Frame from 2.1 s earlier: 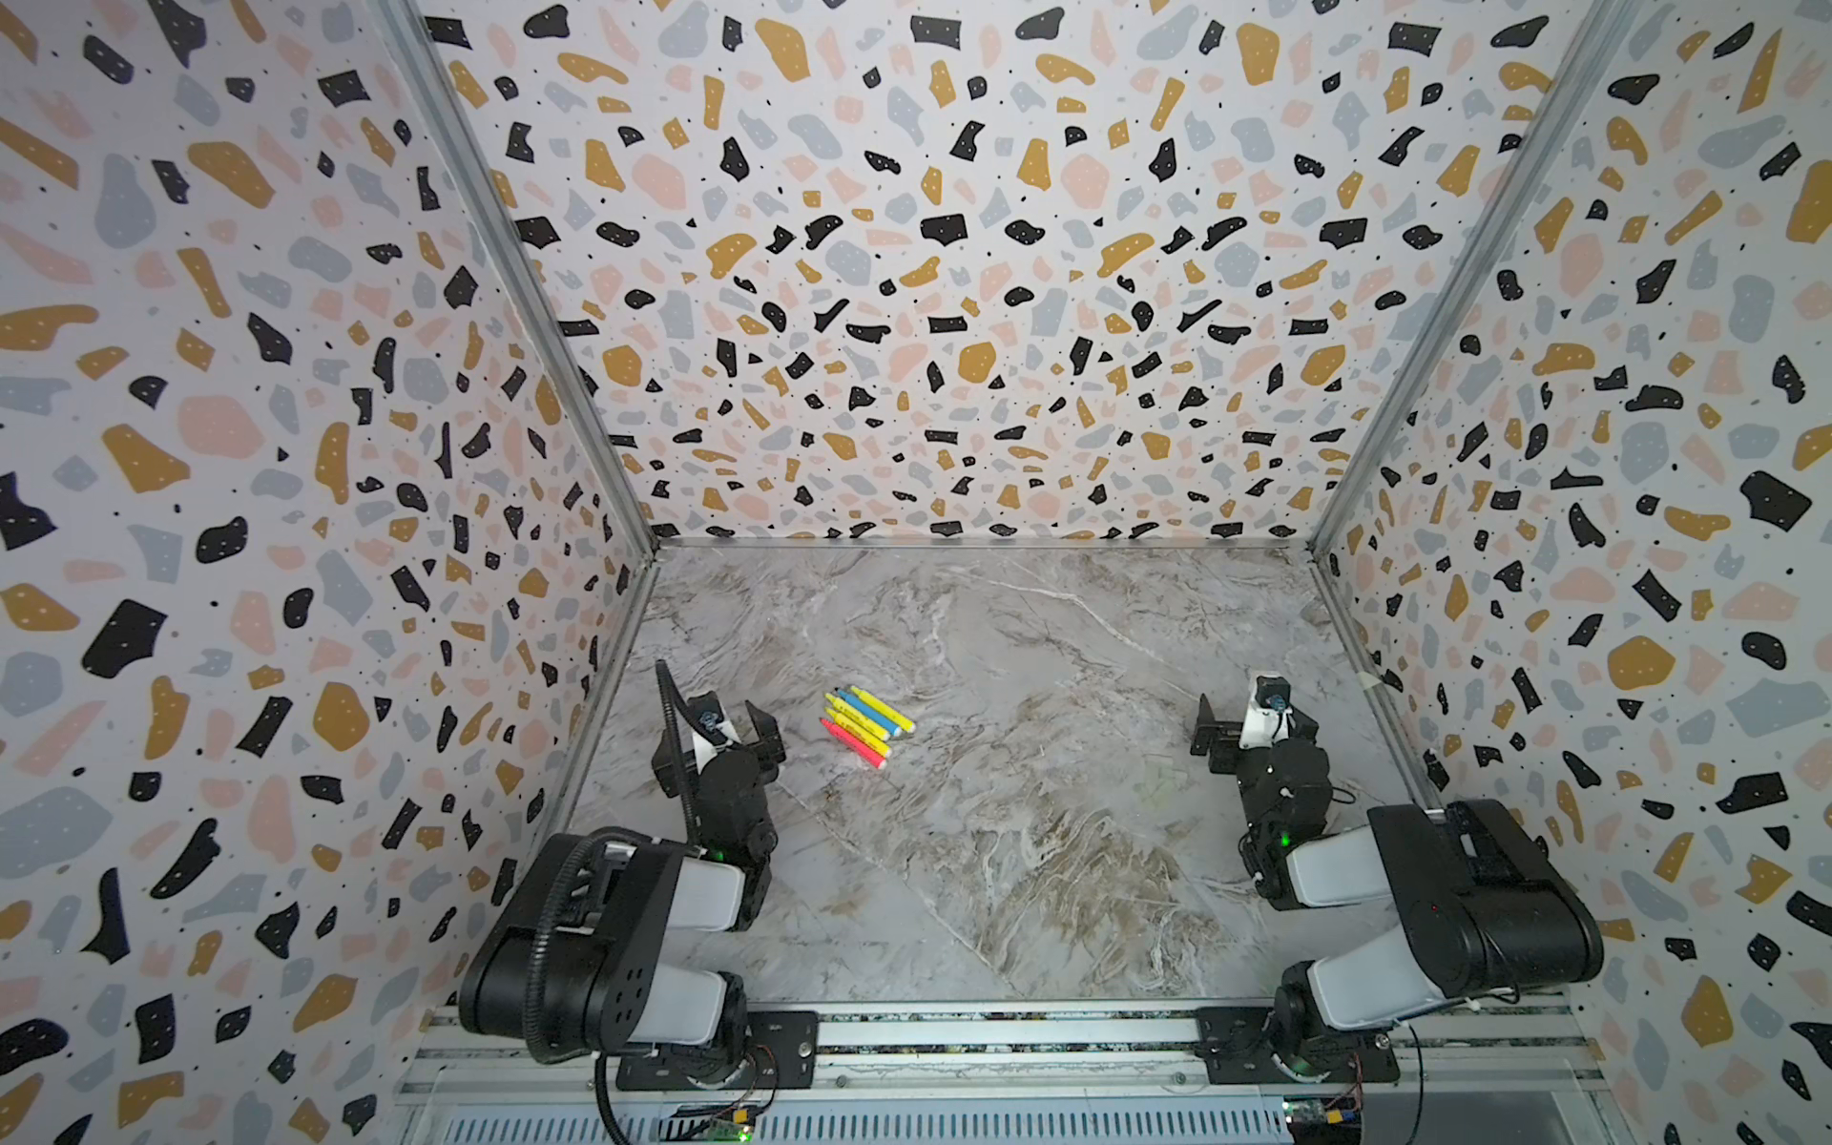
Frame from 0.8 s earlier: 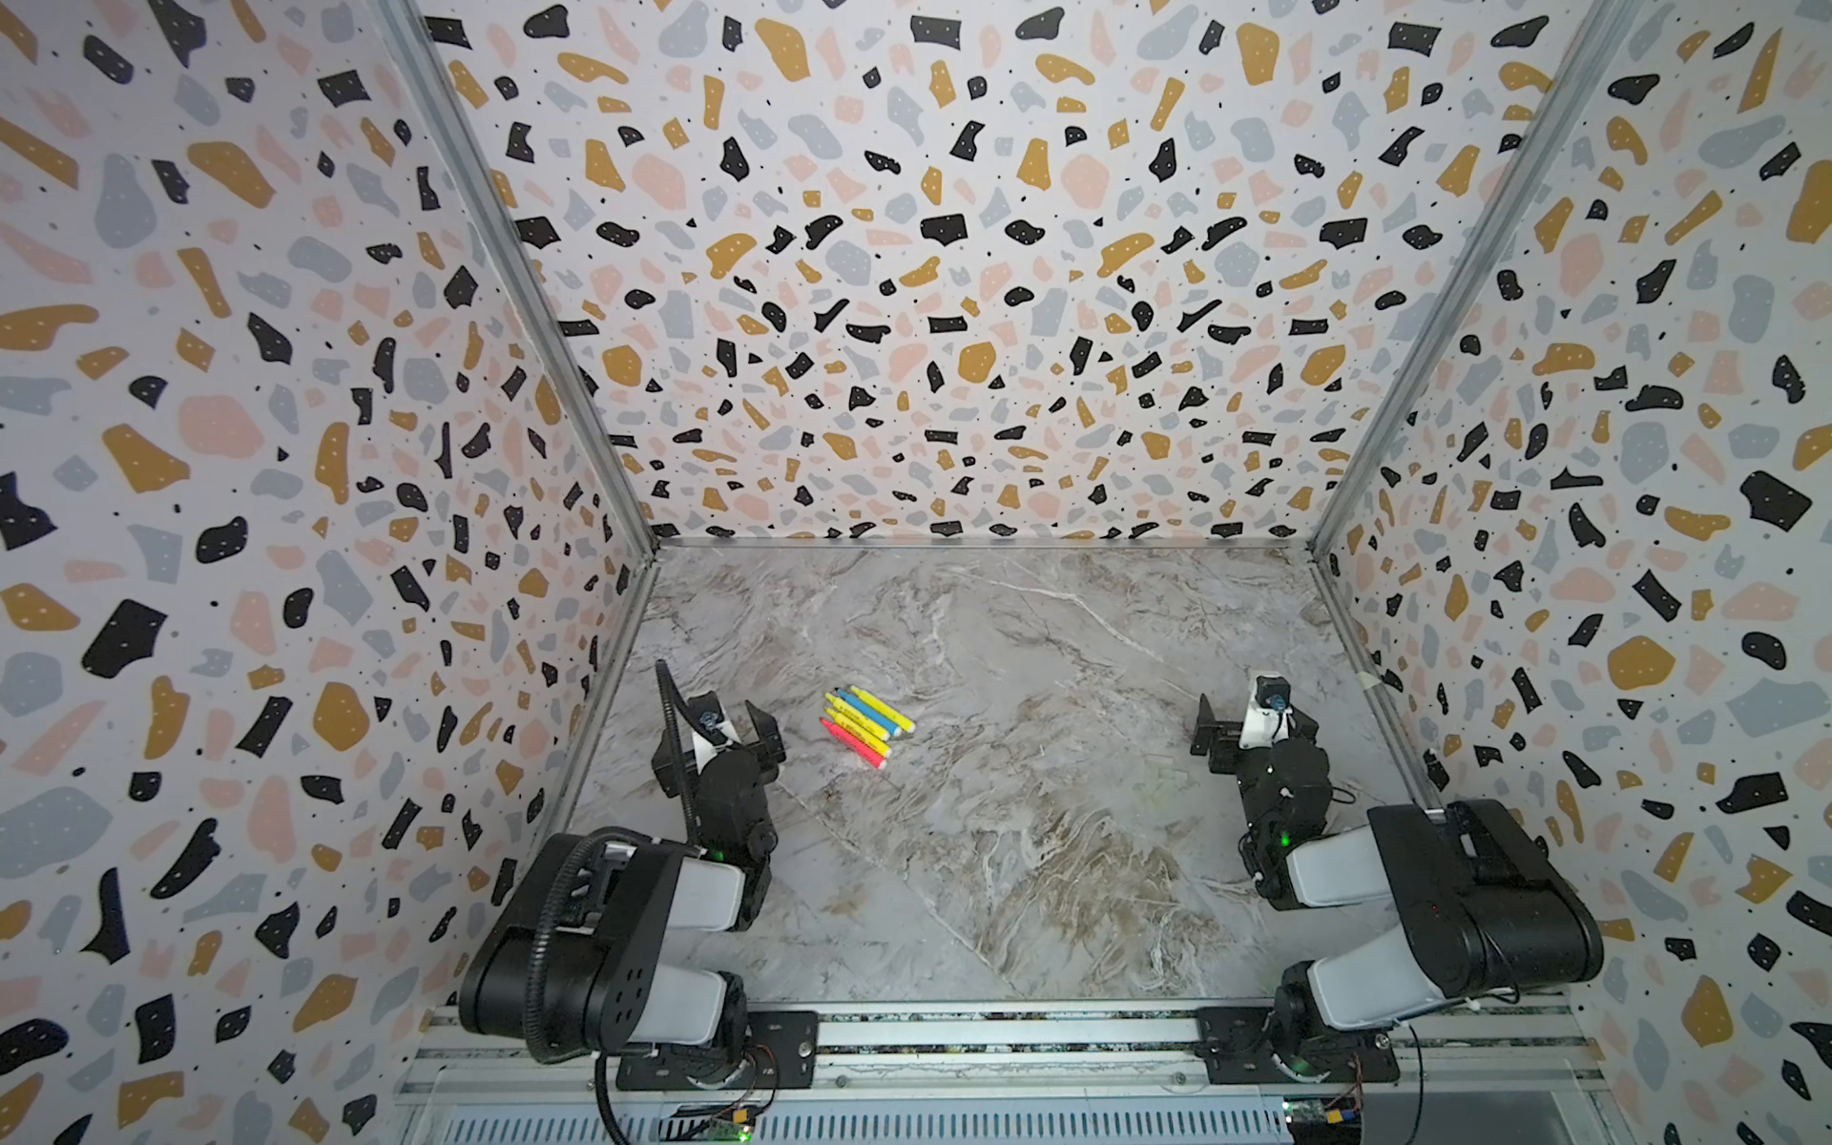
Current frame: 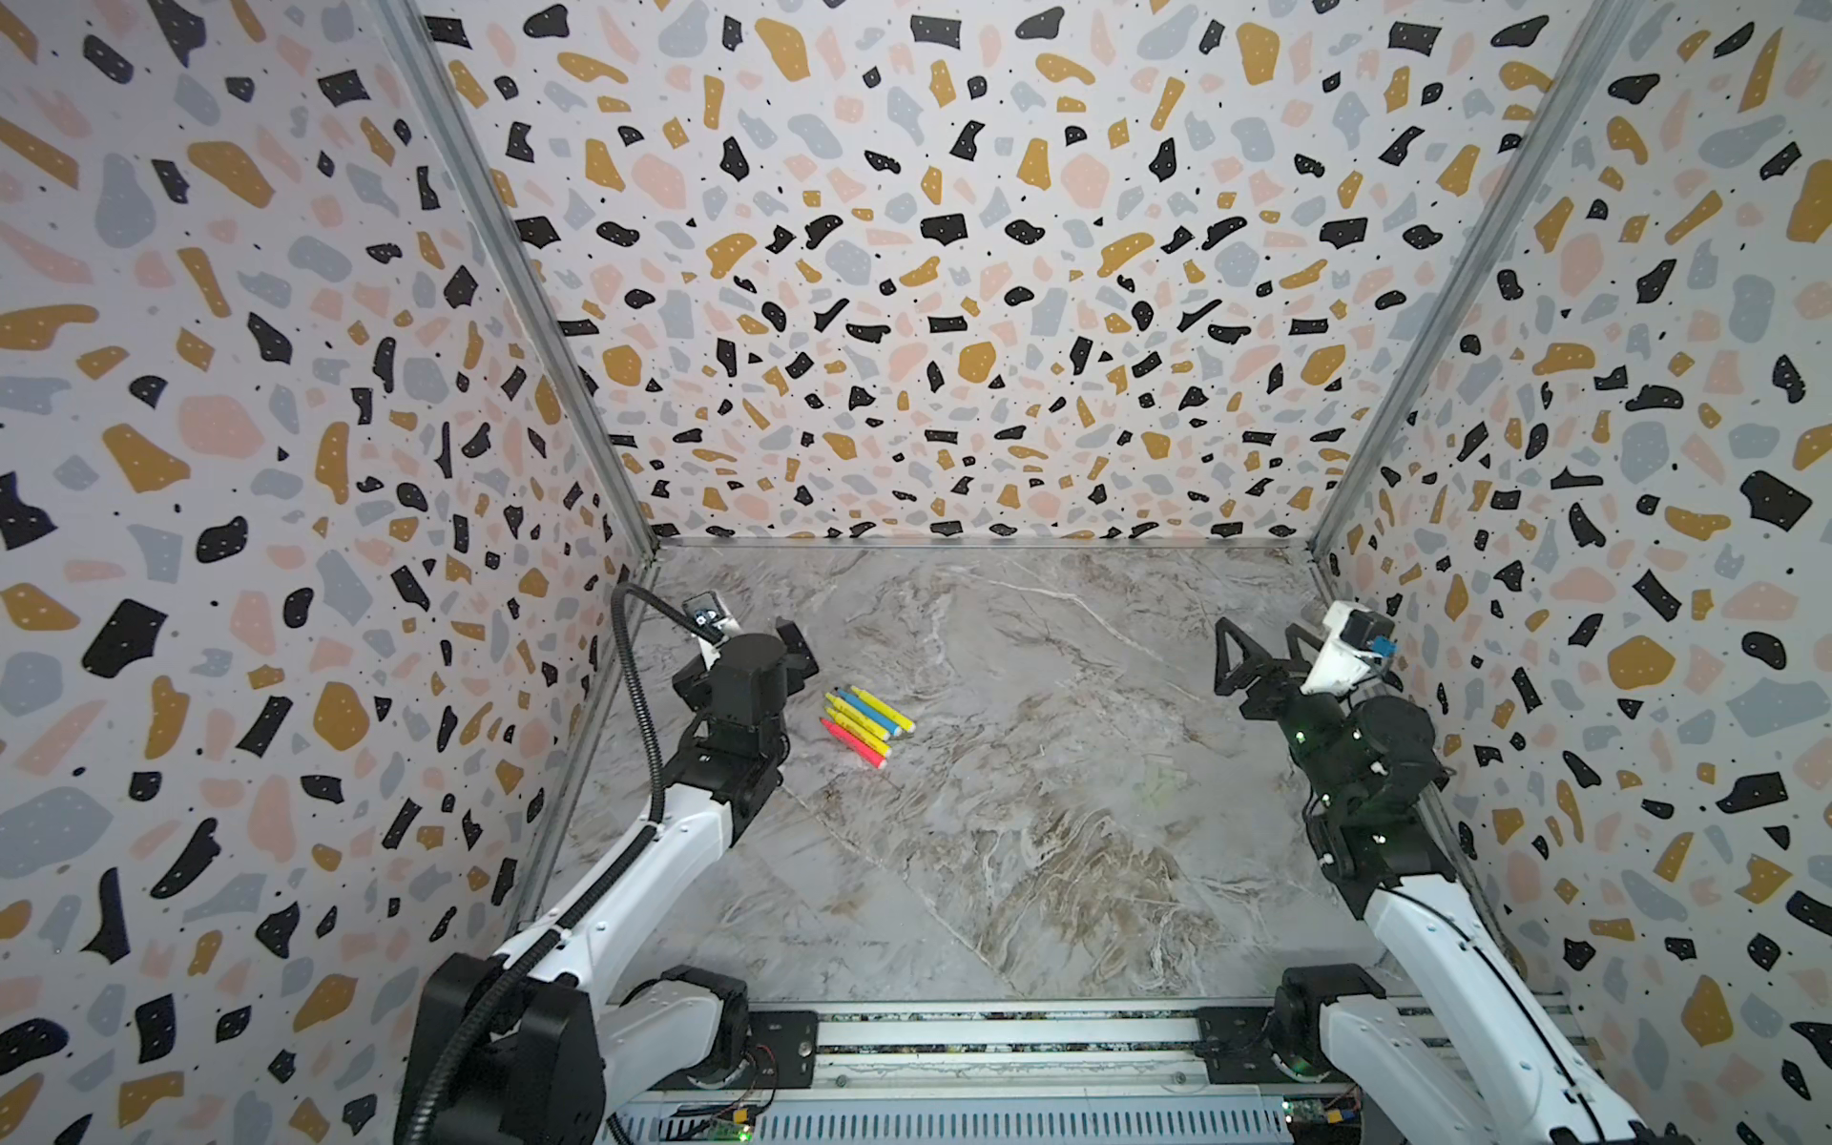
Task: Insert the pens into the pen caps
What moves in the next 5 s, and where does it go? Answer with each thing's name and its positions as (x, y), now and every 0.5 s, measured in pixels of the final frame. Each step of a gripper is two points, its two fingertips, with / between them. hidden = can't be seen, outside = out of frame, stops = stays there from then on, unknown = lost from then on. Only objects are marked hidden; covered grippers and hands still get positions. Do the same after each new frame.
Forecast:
robot's left gripper: (707, 657)/(777, 624) (801, 697)/(848, 672) (827, 737)/(853, 721) (838, 750)/(860, 736) (845, 751)/(865, 739) (846, 744)/(866, 732) (846, 748)/(862, 737) (842, 750)/(854, 741) (834, 759)/(842, 753) (836, 757)/(840, 754) (859, 766)/(864, 763)
robot's right gripper: (1222, 622)/(1285, 629) (1151, 671)/(1201, 675) (1134, 696)/(1174, 699) (1129, 698)/(1170, 701) (1133, 696)/(1174, 700) (1137, 695)/(1178, 700) (1140, 693)/(1181, 698) (1146, 688)/(1188, 693) stops

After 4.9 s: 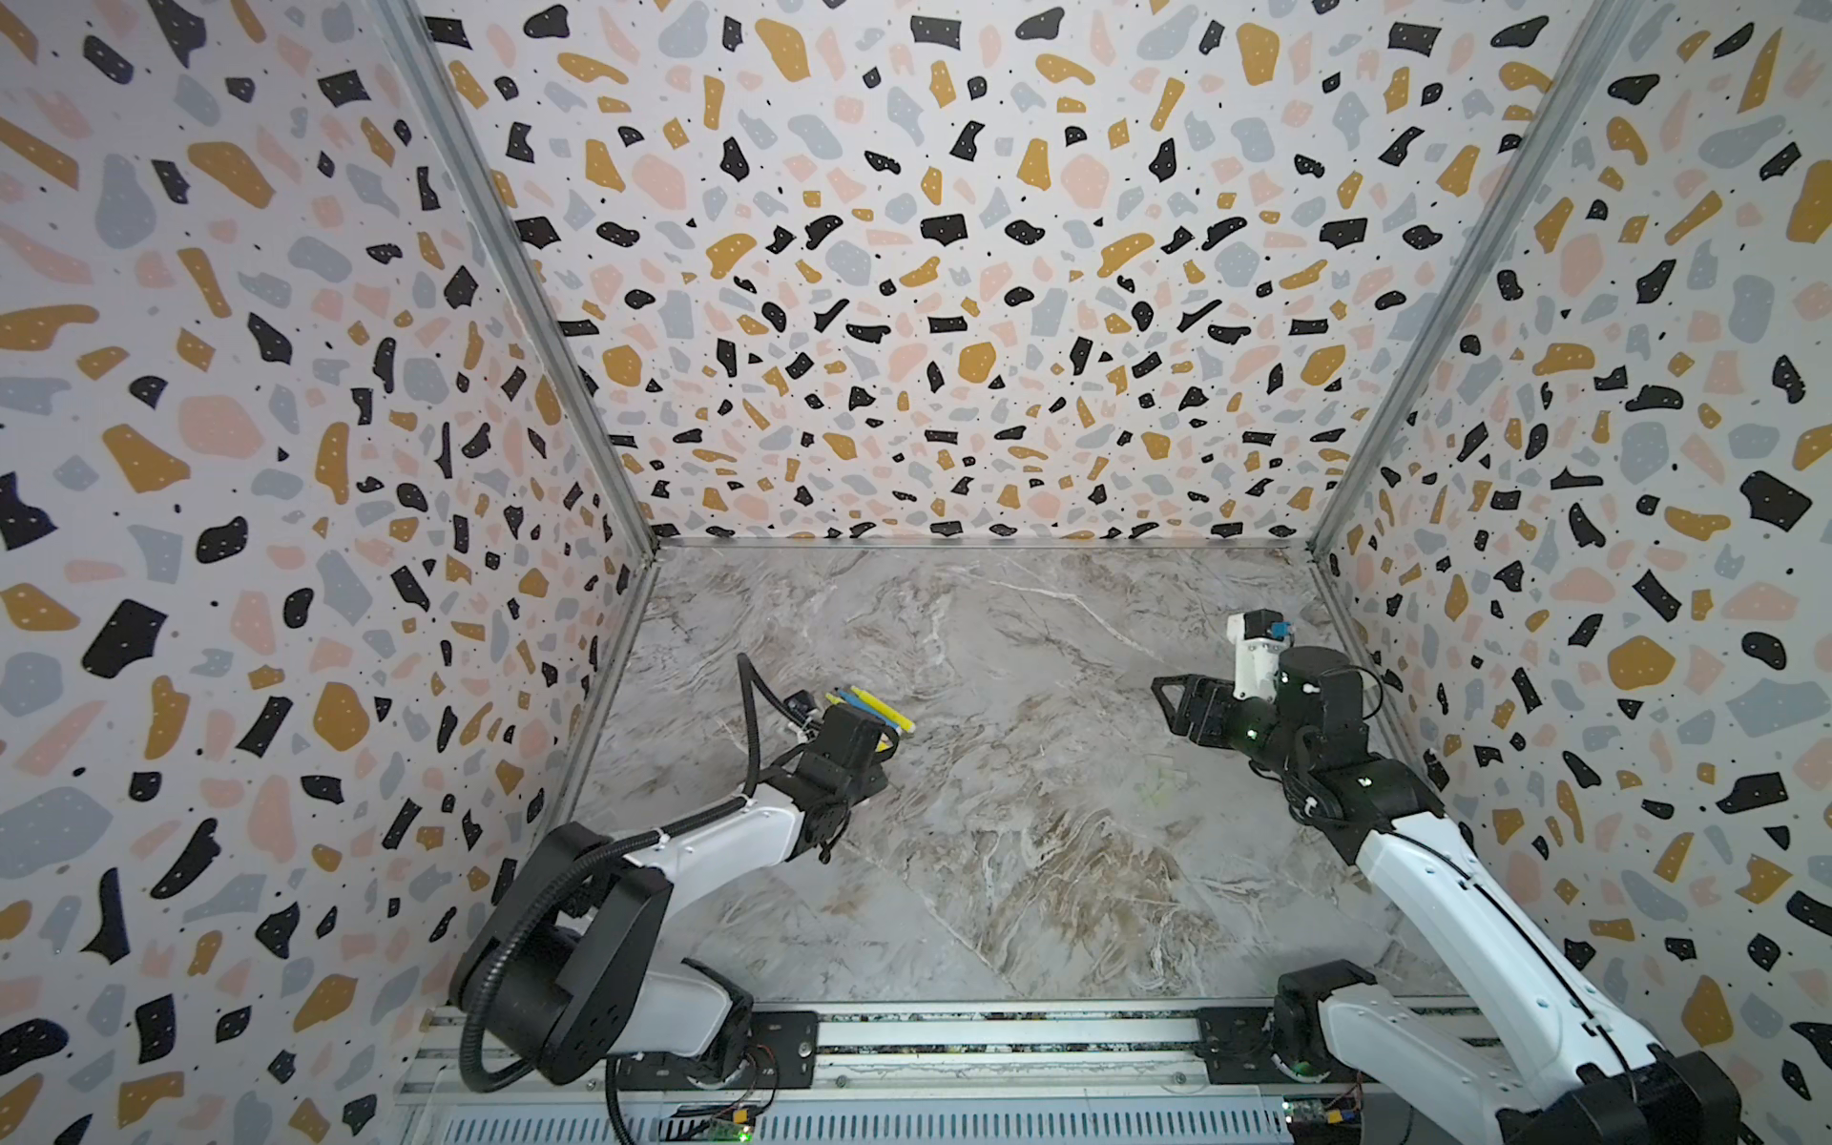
pink highlighter pen: hidden (925, 770) (962, 774) (997, 788) (1060, 831) (1132, 862) (1168, 876) (1168, 876) (1168, 876) (1171, 882) (1142, 842)
robot's left gripper: (851, 766)/(855, 763) (914, 781)/(918, 780) (965, 779)/(969, 779) (984, 780)/(988, 781) (993, 784)/(993, 784) (980, 777)/(996, 779) (974, 789)/(997, 792) stops
robot's right gripper: (1155, 683)/(1197, 691) (1122, 701)/(1157, 705) (1051, 749)/(1077, 754) (1002, 755)/(1020, 758) (983, 761)/(998, 763) (1094, 684)/(1129, 694) (1164, 796)/(1199, 818) (1157, 842)/(1194, 868) (1160, 857)/(1190, 878) (1169, 868)/(1178, 874) (1140, 822)/(1148, 827)

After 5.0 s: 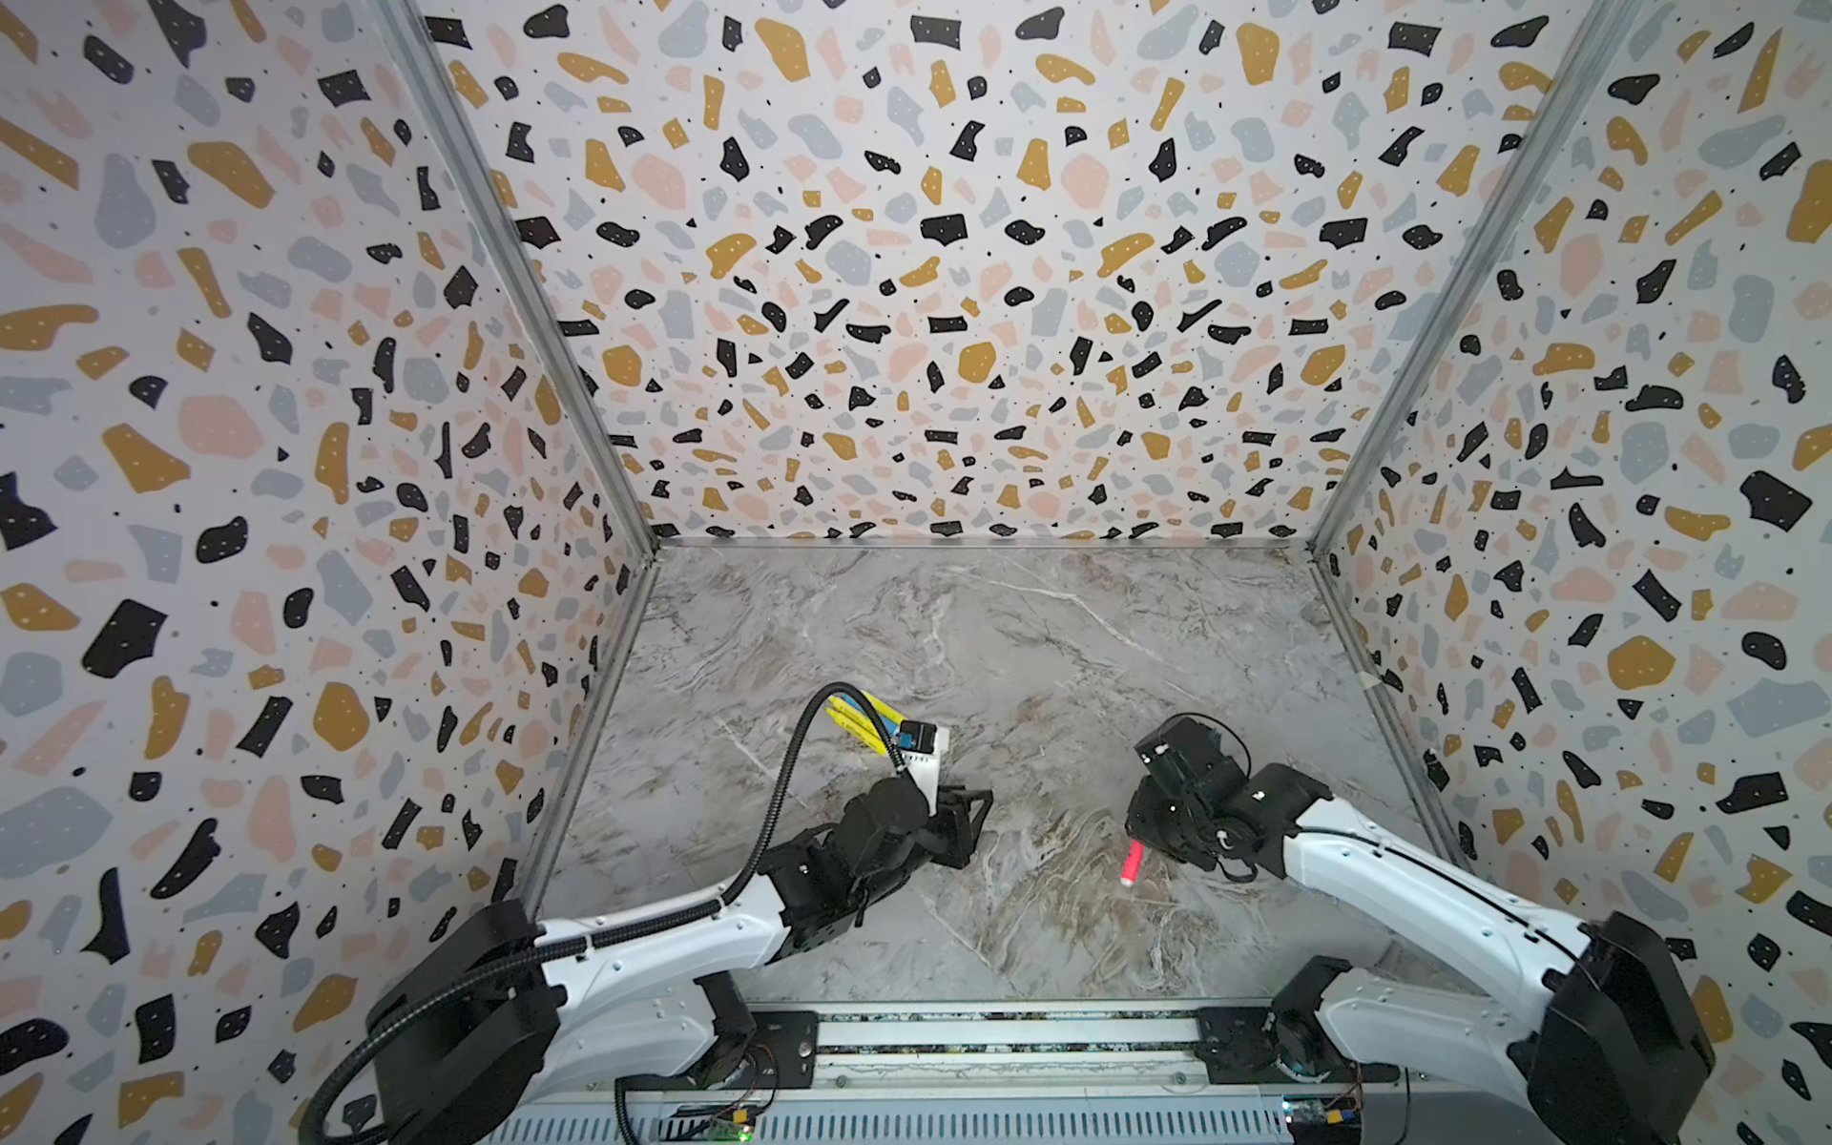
pink highlighter pen: (1142, 842) (1087, 755) (1043, 755) (1025, 764) (1025, 764) (1025, 766) (1025, 767) (1025, 767) (1024, 771) (1022, 773) (1009, 791)
robot's left gripper: (970, 790)/(992, 795) (986, 775)/(1018, 788) (1006, 774)/(1038, 793) (1022, 771)/(1046, 787) (1036, 779)/(1041, 782) (1038, 783)/(1043, 786) (1040, 789)/(1044, 792) (1047, 797)/(1053, 804) (1045, 795)/(1056, 805) (1043, 792)/(1047, 795) (994, 789)/(1000, 792)
robot's right gripper: (1140, 822)/(1148, 827) (1076, 736)/(1083, 737) (1036, 742)/(1040, 740) (1020, 755)/(1023, 752) (1018, 761)/(1025, 751) (1008, 749)/(1017, 738) (1006, 753)/(1009, 749) (1005, 752)/(1008, 747) (1005, 758)/(1008, 754) (1007, 760)/(1009, 755) (1080, 699)/(1105, 699)

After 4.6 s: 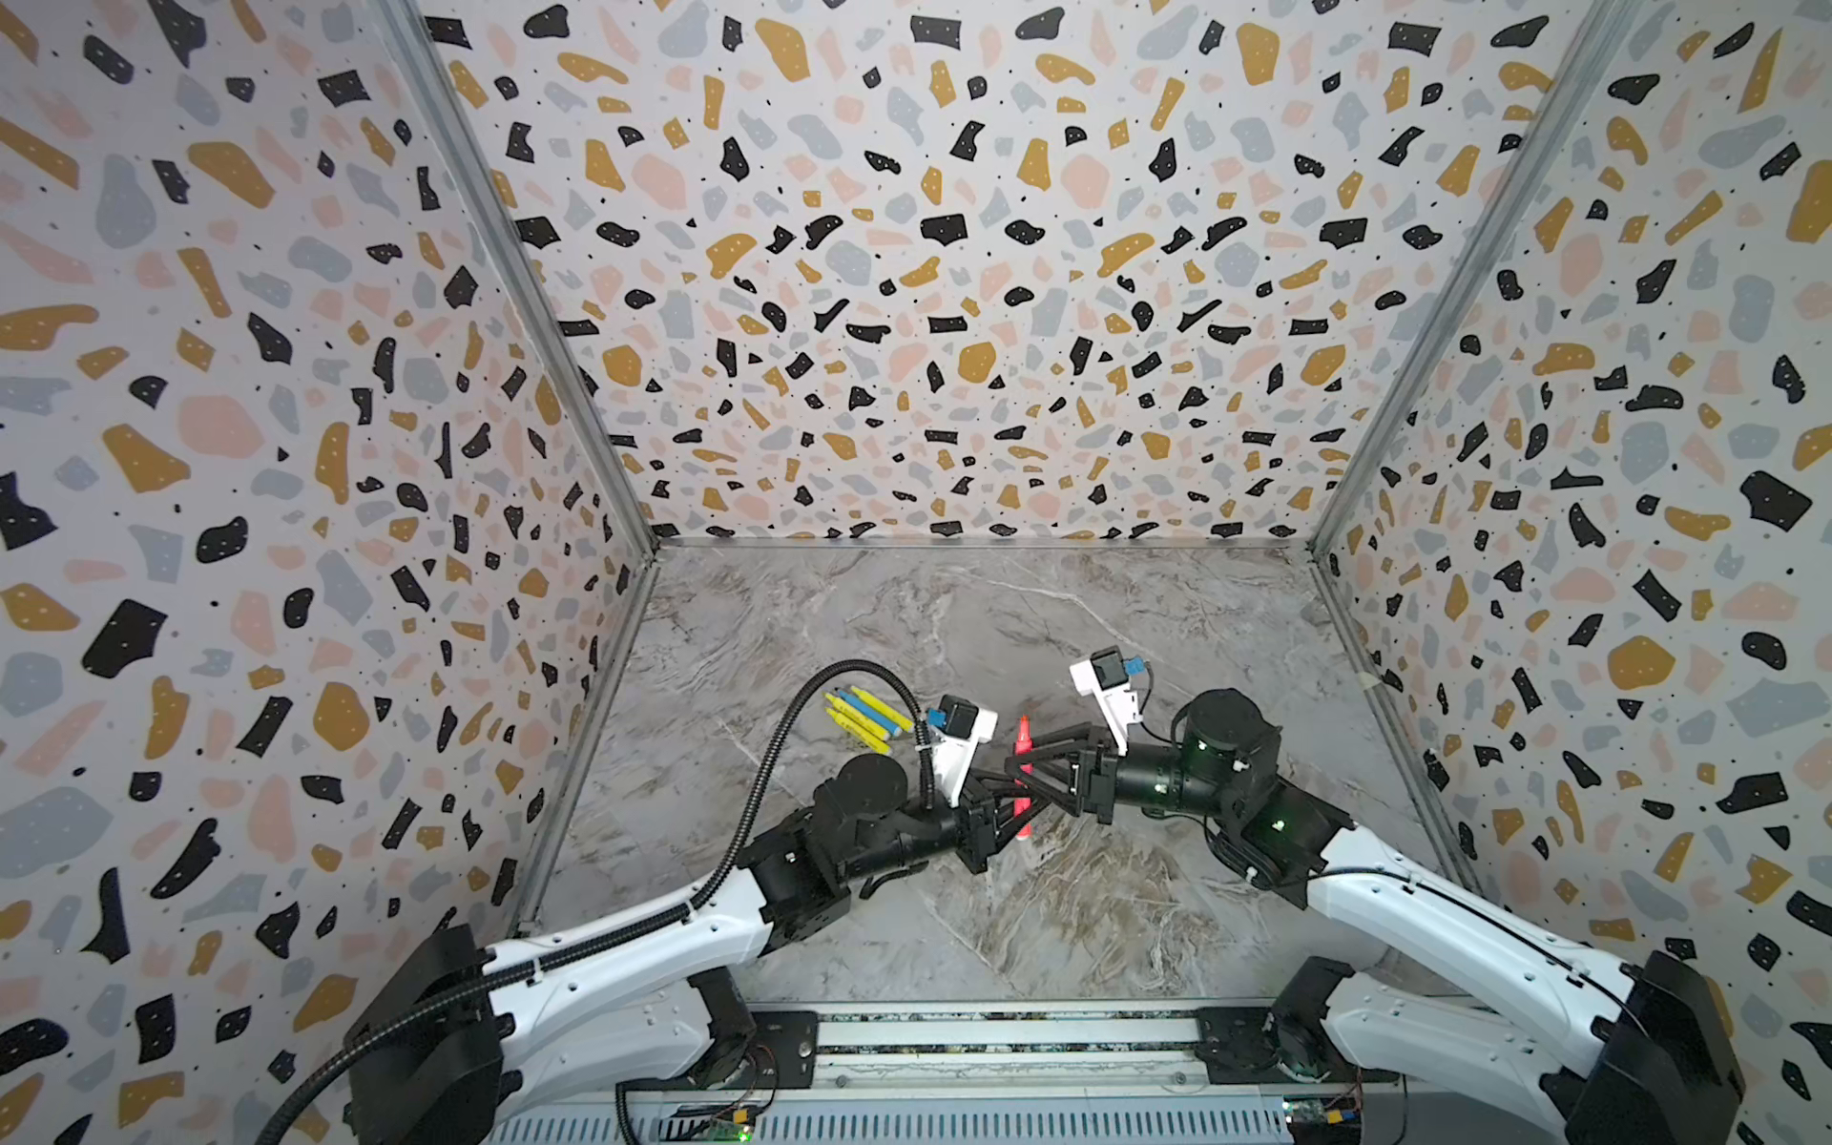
pink highlighter pen: (1022, 773) (1006, 796) (991, 819) (980, 837) stops
robot's left gripper: (1041, 790)/(1045, 794) (981, 795)/(987, 799) (985, 847)/(990, 851) stops
robot's right gripper: (1008, 762)/(1014, 749) (1095, 706)/(1122, 708) (1116, 753)/(1146, 753) (1113, 779)/(1139, 775) (1117, 780)/(1143, 778) (1111, 791)/(1135, 789) (1092, 816)/(1114, 813) (1105, 803)/(1128, 801) (1125, 785)/(1151, 790) (1120, 799)/(1149, 807) (1114, 791)/(1140, 799)

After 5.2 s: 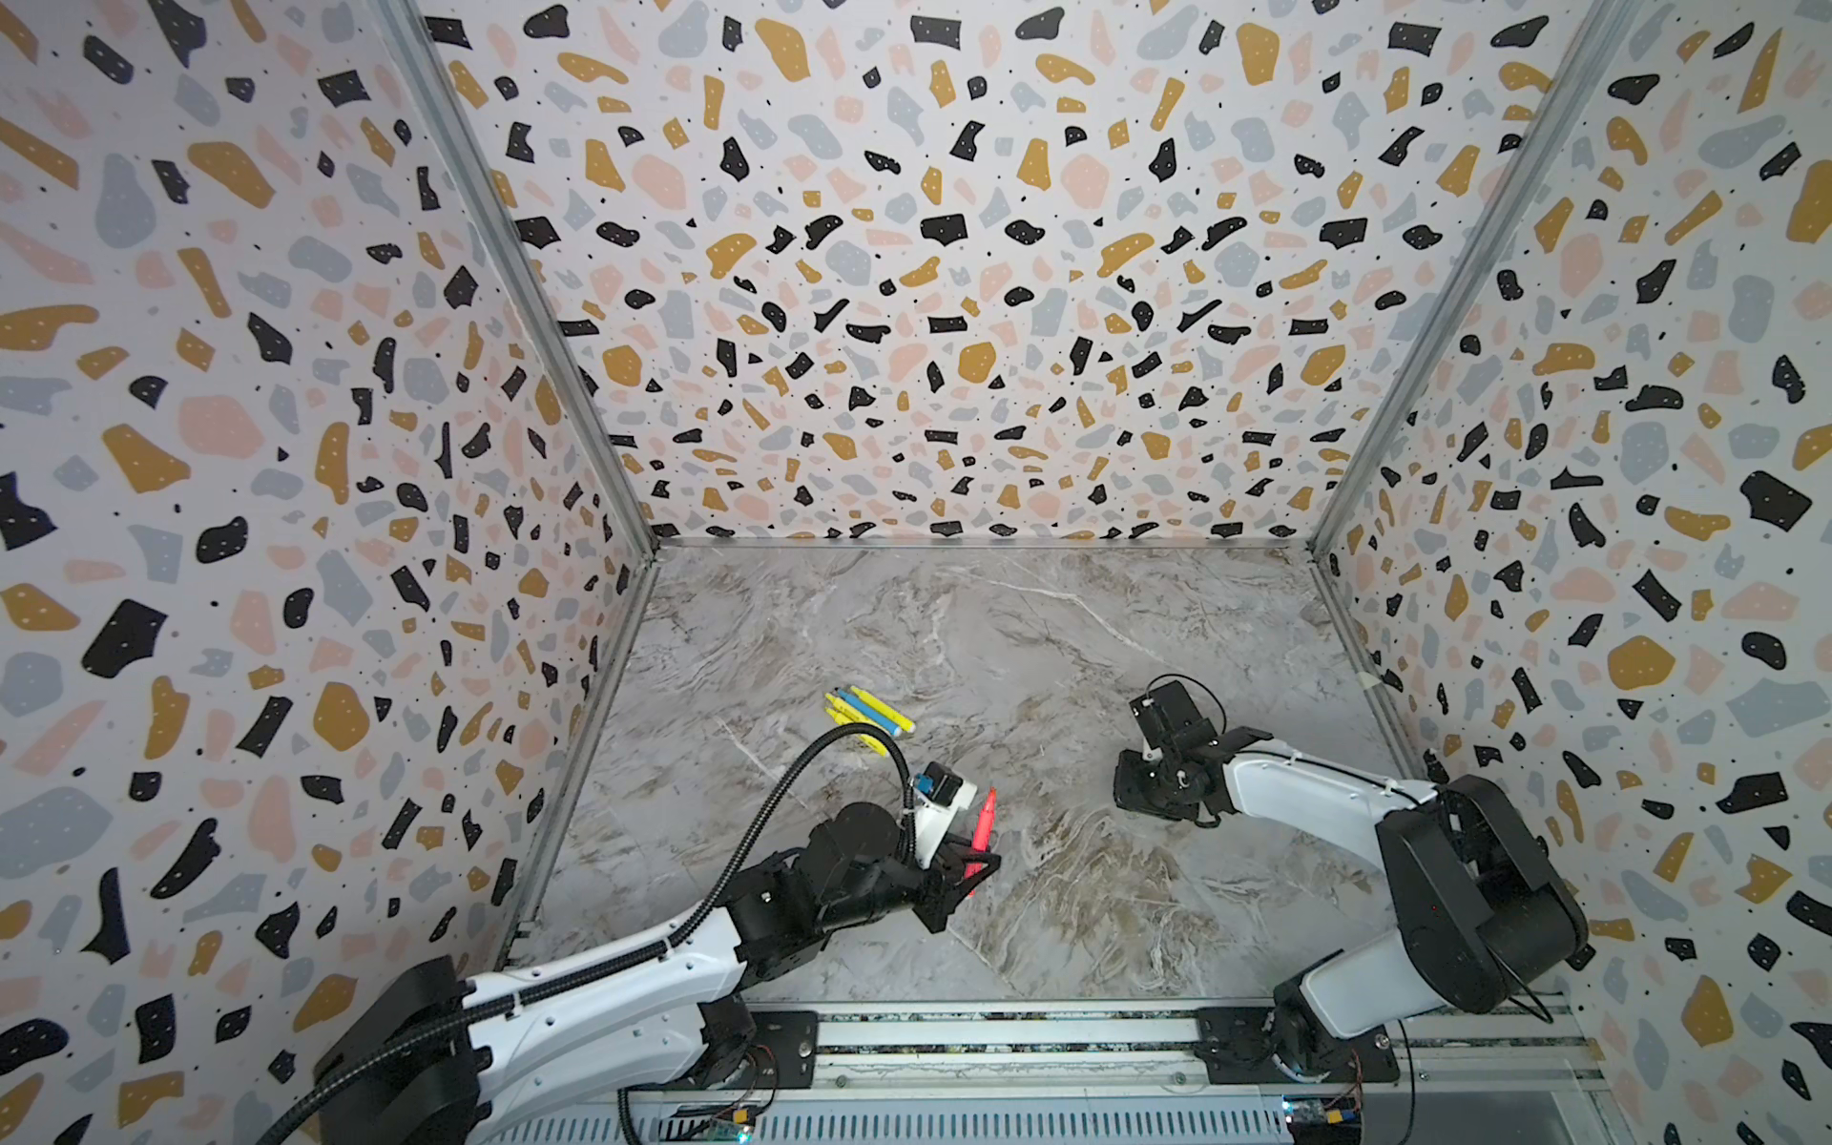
pink highlighter pen: (982, 836) (980, 834) (979, 833) (991, 836) (1022, 844) (1028, 829) (1030, 822) (1033, 822) (1037, 822) (1037, 816) (1026, 810)
clear pen cap: (1119, 813) hidden hidden hidden (1045, 701) (1036, 721) (1030, 736) stops
robot's left gripper: (994, 856)/(999, 861) (994, 856)/(998, 861) (993, 853)/(998, 858) (1000, 852)/(1005, 856) (1041, 861)/(1045, 865) (1051, 840)/(1055, 844) (1052, 838)/(1056, 842) (1054, 836)/(1058, 840) (1058, 834)/(1062, 838) (1064, 821)/(1068, 825) (1039, 819)/(1044, 824)
robot's right gripper: (1117, 793)/(1140, 799) (1120, 800)/(1139, 802) (1118, 803)/(1128, 804) (1072, 736)/(1080, 736) (1045, 701)/(1048, 700) (1035, 717)/(1036, 715) (1029, 730)/(1030, 729) (1027, 743)/(1029, 741) (1035, 759)/(1036, 756) (1033, 790)/(1036, 774) (1043, 725)/(1057, 710)

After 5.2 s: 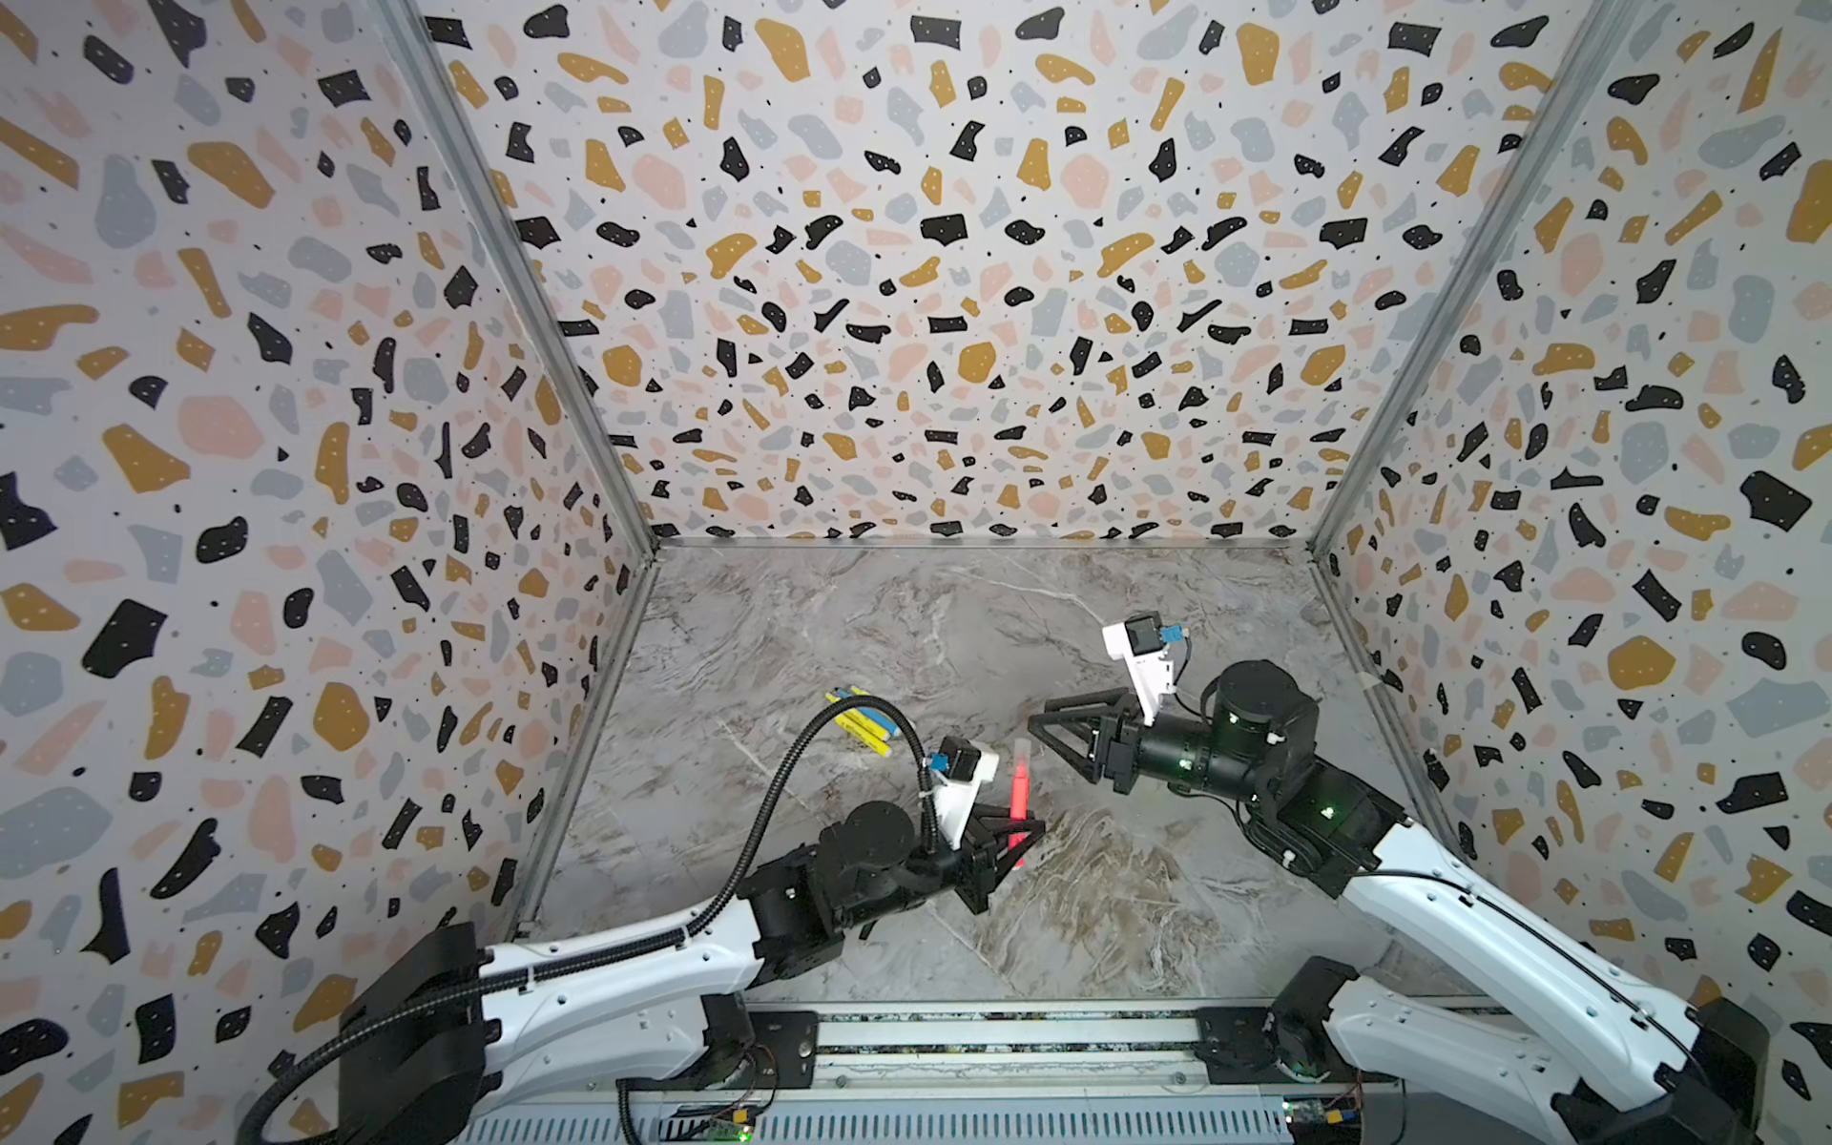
pink highlighter pen: (1019, 807) (1019, 807) (1022, 804) (1016, 816) (1010, 816) (1006, 819) (996, 810) (968, 767) (976, 775) stops
clear pen cap: (1022, 747) (1022, 750) (1025, 747) (1022, 761) (1015, 761) (1010, 761) (1000, 753) (963, 712) (972, 720) stops
robot's left gripper: (1036, 821)/(1041, 825) (1036, 824)/(1041, 828) (1040, 821)/(1045, 826) (1028, 832)/(1033, 837) (1025, 829)/(1030, 833) (1021, 829)/(1025, 833) (1016, 824)/(1020, 829) (983, 760)/(988, 763) (998, 783)/(1003, 787) (1007, 786)/(1012, 790) (1004, 782)/(1017, 794)
robot's right gripper: (1029, 723)/(1043, 710) (1002, 741)/(1015, 729) (1004, 741)/(1009, 737) (1001, 763)/(1006, 759) (997, 761)/(1002, 757) (995, 763)/(1000, 760) (988, 757)/(993, 753) (1026, 736)/(1044, 717) (987, 765)/(1001, 749) (973, 770)/(982, 759) (971, 769)/(976, 763)

